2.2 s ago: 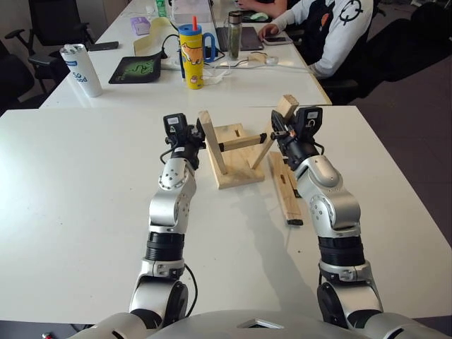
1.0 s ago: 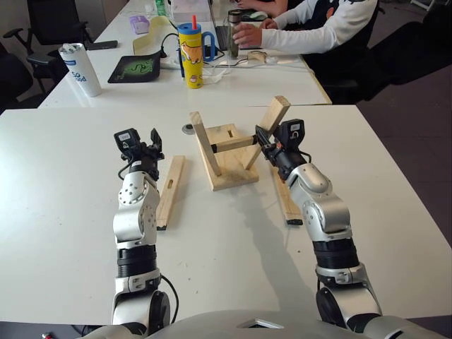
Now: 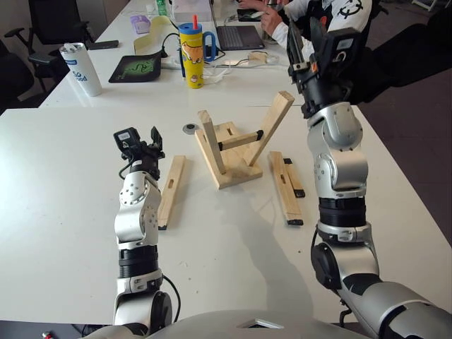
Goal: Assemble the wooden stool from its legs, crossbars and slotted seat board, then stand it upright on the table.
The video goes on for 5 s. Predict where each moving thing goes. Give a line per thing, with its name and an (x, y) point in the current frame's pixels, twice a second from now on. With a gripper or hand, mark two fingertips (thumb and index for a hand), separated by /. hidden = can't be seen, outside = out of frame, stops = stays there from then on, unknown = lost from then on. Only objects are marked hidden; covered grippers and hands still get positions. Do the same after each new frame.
slotted wooden seat board: (228, 155) (230, 152) (239, 148) (234, 149) (220, 153) (212, 183) (212, 190) (219, 197) (218, 214) (237, 197) (232, 202)
wooden stool leg: (213, 143) (213, 142) (216, 131) (202, 121) (181, 116) (185, 123) (190, 125) (205, 129) (239, 145) (230, 127) (233, 132)
wooden stool leg: (270, 129) (273, 129) (276, 129) (253, 133) (216, 139) (166, 158) (158, 160) (165, 162) (180, 153) (187, 153) (184, 153)
wooden crossbar with black ends: (240, 141) (242, 141) (245, 135) (227, 131) (199, 132) (178, 144) (178, 147) (189, 151) (210, 154) (212, 144) (212, 147)
wooden stool leg: (170, 192) (171, 192) (172, 192) (169, 192) (164, 192) (144, 192) (131, 194) stops
glass tea bottle: (270, 20) (273, 20) (277, 16) hidden hidden (249, 16) stops
left gripper: (133, 131)/(154, 126) (134, 130)/(154, 125) (135, 128)/(156, 124) (129, 128)/(150, 124) (120, 129)/(141, 124) (123, 131)/(143, 126) (120, 140)/(142, 136) (135, 138)/(155, 135) (139, 119)/(159, 116) (131, 124)/(152, 120) (143, 128)/(163, 125)
right gripper: (292, 21)/(314, 16) (269, 52)/(282, 48) (337, 27)/(347, 26) (318, 60)/(326, 58) (235, 131)/(238, 126) (177, 143)/(180, 138) (236, 139)/(239, 135) (251, 177)/(254, 174) (216, 171)/(219, 167) (241, 168)/(244, 164) (257, 189)/(260, 185)
hand on the right: (268, 10)/(261, 12) (270, 8)/(264, 10) (274, 3)/(265, 5) (278, 1)/(270, 2) (281, 1)/(276, 0) outside outside outside outside outside outside
hand on the left: (274, 6)/(267, 4) (276, 5)/(269, 4) outside outside outside (254, 12)/(245, 19) (257, 12)/(248, 19) (259, 12)/(250, 18) (257, 11)/(248, 17) stops

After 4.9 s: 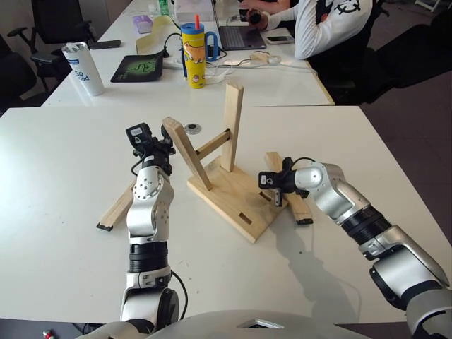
slotted wooden seat board: (237, 197) (220, 215) (220, 215) (220, 215) (220, 215) (221, 215) (222, 213) stops
wooden stool leg: (231, 128) (239, 144) (238, 144) (238, 144) (238, 144) (240, 144) (244, 143) (249, 142) stops
wooden stool leg: (187, 153) (177, 154) (176, 154) (175, 154) (175, 154) (177, 153) (182, 150) (187, 147) stops
wooden crossbar with black ends: (213, 145) (209, 155) (208, 155) (207, 155) (207, 155) (209, 154) (213, 152) (218, 150) stops
wooden stool leg: (288, 187) (288, 187) (288, 187) (288, 187) (284, 188) (279, 189) stops
wooden crossbar with black ends: (294, 178) (294, 178) (294, 178) (294, 178) (293, 178) (281, 166) (254, 136) (227, 106) (211, 95) (188, 87) (122, 58)
glass tea bottle: (251, 16) (249, 16) (251, 6) hidden hidden hidden hidden (235, 35) stops
left gripper: (143, 128)/(163, 125) (143, 128)/(162, 125) (114, 135)/(136, 132) (115, 150)/(138, 146) (131, 159)/(147, 156) (145, 145)/(154, 143) (160, 109)/(172, 107) (174, 72)/(190, 71) (180, 65)/(194, 63) (163, 62)/(172, 59) (94, 29)/(104, 27)
right gripper: (263, 186)/(266, 182) (240, 196)/(243, 193) (264, 162)/(268, 158) (289, 162)/(297, 159) (292, 177)/(304, 172) (274, 170)/(288, 162) (249, 143)/(260, 130) (224, 116)/(232, 98) (212, 111)/(219, 89) (233, 99)/(244, 80) (322, 39)/(347, 36)
hand on the right: outside outside outside outside outside outside outside (237, 11)/(227, 13) (250, 19)/(241, 23) (267, 31)/(260, 37) (269, 31)/(262, 38)
hand on the left: (256, 11)/(247, 16) (254, 11)/(245, 16) (255, 6)/(245, 8) outside outside outside outside (266, 26)/(261, 31) outside outside outside

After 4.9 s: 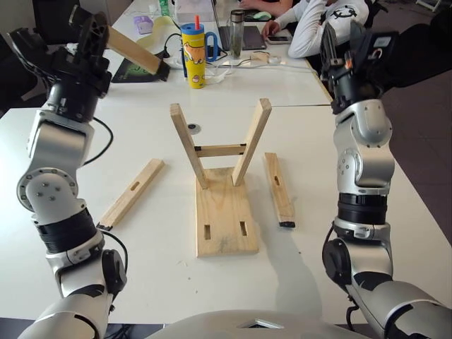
wooden crossbar with black ends: (121, 45) (122, 112) (121, 166) (116, 168) (121, 168) (123, 171) (123, 168) (124, 170) (124, 172) stops
left gripper: (92, 15)/(102, 12) (104, 87)/(114, 88) (112, 145)/(122, 149) (106, 147)/(117, 151) (113, 149)/(123, 153) (115, 151)/(125, 156) (116, 148)/(126, 153) (117, 151)/(126, 156) (118, 155)/(128, 160) (120, 159)/(131, 165) (114, 146)/(127, 150)
right gripper: (327, 23)/(353, 20) (300, 101)/(320, 98) (279, 162)/(294, 159) (280, 159)/(295, 155) (280, 157)/(296, 153) (280, 154)/(296, 151) (280, 155)/(295, 151) (281, 155)/(297, 151) (283, 153)/(298, 150) (284, 151)/(299, 148) (284, 149)/(300, 146)

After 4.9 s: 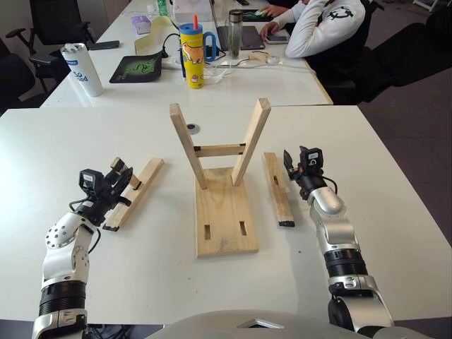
wooden stool leg: (133, 194) (133, 194) (134, 193) (136, 190) (136, 189) (136, 189) (140, 186) (138, 163) (111, 45) (169, 32) (210, 49)
wooden crossbar with black ends: (126, 174) (126, 174) (126, 172) (126, 169) (129, 169) (130, 169) (131, 167) (123, 148) (64, 30) (119, 10) (171, 27)
left gripper: (121, 162)/(133, 168) (89, 79)/(103, 78) (85, 65)/(99, 61) (101, 97)/(112, 92) (99, 156)/(110, 156) (116, 189)/(135, 193) (124, 195)/(142, 200) (123, 179)/(141, 181) (93, 79)/(125, 82) (144, 59)/(173, 74) (177, 75)/(204, 92)
right gripper: (285, 150)/(300, 146) (284, 148)/(299, 145) (283, 148)/(299, 145) (282, 148)/(298, 145) (282, 150)/(298, 147) (281, 151)/(297, 147) (280, 151)/(296, 147) (280, 148)/(296, 145) (298, 34)/(321, 35) (245, 1)/(271, 2) (236, 9)/(263, 0)

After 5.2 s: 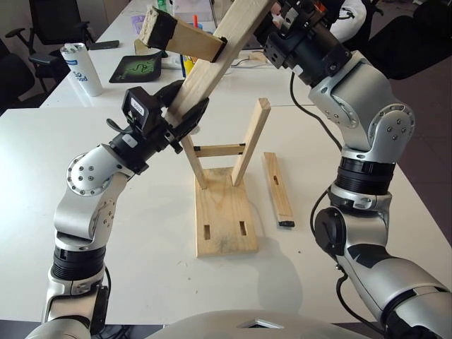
slotted wooden seat board: (225, 210) (225, 210) (225, 210) (225, 210) (225, 210) (225, 210) (217, 169) (215, 158) stops
wooden stool leg: (251, 142) (251, 142) (251, 142) (251, 142) (251, 142) (251, 142) (235, 107) (230, 96) stops
wooden stool leg: (189, 146) (189, 146) (189, 146) (189, 146) (189, 146) (189, 146) (183, 113) (181, 103) stops
wooden crossbar with black ends: (220, 150) (220, 150) (220, 150) (220, 150) (220, 150) (220, 150) (209, 115) (206, 104) stops
wooden stool leg: (218, 55) (217, 55) (215, 56) (250, 31) (281, 12) (288, 18) (276, 31) (263, 104) (259, 123) (257, 127) (250, 133)
wooden crossbar with black ends: (184, 36) (186, 39) (187, 40) (238, 18) (283, 1) (290, 3) (273, 6) (240, 98) (230, 127) (226, 136) (219, 146)
left gripper: (184, 81)/(209, 98) (182, 78)/(208, 97) (181, 78)/(206, 96) (139, 76)/(167, 93) (127, 107)/(152, 124) (202, 223)/(208, 247) (199, 186)/(211, 203) (194, 154)/(210, 168) (188, 148)/(206, 161) (184, 149)/(202, 162) (181, 156)/(198, 169)
right gripper: (244, 11)/(272, 0) (244, 6)/(253, 0) (244, 6)/(248, 0) (287, 3)/(295, 0) (324, 0)/(337, 0) (327, 0)/(339, 0) (315, 2)/(322, 0) (274, 75)/(286, 71) (262, 95)/(278, 94) (257, 101)/(275, 101) (247, 112)/(266, 112)

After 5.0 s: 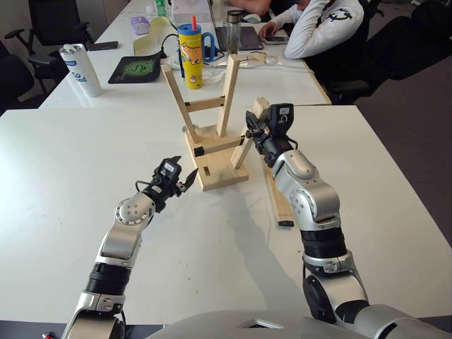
wooden stool leg: (279, 189) (279, 189) (279, 189) (279, 189) (278, 189) (291, 150) (262, 102) (225, 72) (210, 100) (200, 100) (187, 97)
left gripper: (181, 156)/(198, 169) (177, 160)/(194, 172) (174, 162)/(191, 173) (175, 161)/(193, 171) (176, 161)/(193, 171) (176, 159)/(194, 170) (175, 118)/(191, 121) (172, 75)/(189, 69) (166, 67)/(185, 57) (155, 66)/(170, 58) (141, 65)/(152, 59)
right gripper: (247, 112)/(266, 112) (256, 111)/(274, 112) (316, 73)/(336, 71) (272, 156)/(291, 153) (265, 173)/(281, 171) (280, 135)/(295, 134) (246, 95)/(266, 82) (205, 75)/(226, 49) (192, 108)/(206, 79) (202, 85)/(220, 55) (216, 47)/(241, 16)

